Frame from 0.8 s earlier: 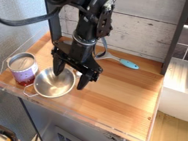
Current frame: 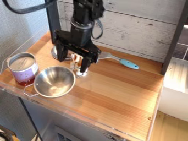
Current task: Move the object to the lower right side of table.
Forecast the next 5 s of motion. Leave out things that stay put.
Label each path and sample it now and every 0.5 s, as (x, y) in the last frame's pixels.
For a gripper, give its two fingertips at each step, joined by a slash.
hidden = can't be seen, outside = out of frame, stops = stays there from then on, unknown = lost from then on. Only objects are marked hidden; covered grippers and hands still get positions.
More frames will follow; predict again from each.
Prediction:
white and brown plush toy: (79, 64) (79, 64) (79, 64) (79, 64) (79, 65) (75, 62) (70, 52) (82, 50) (98, 63) (111, 92) (117, 106)
black robot gripper: (61, 61)/(83, 72) (63, 60)/(83, 68) (65, 58)/(83, 64) (69, 59)/(83, 63) (72, 60)/(82, 63) (69, 58)/(77, 61) (65, 46)/(73, 48) (76, 43)/(86, 46) (90, 55)/(101, 59) (104, 83)/(115, 88) (112, 96)/(122, 102)

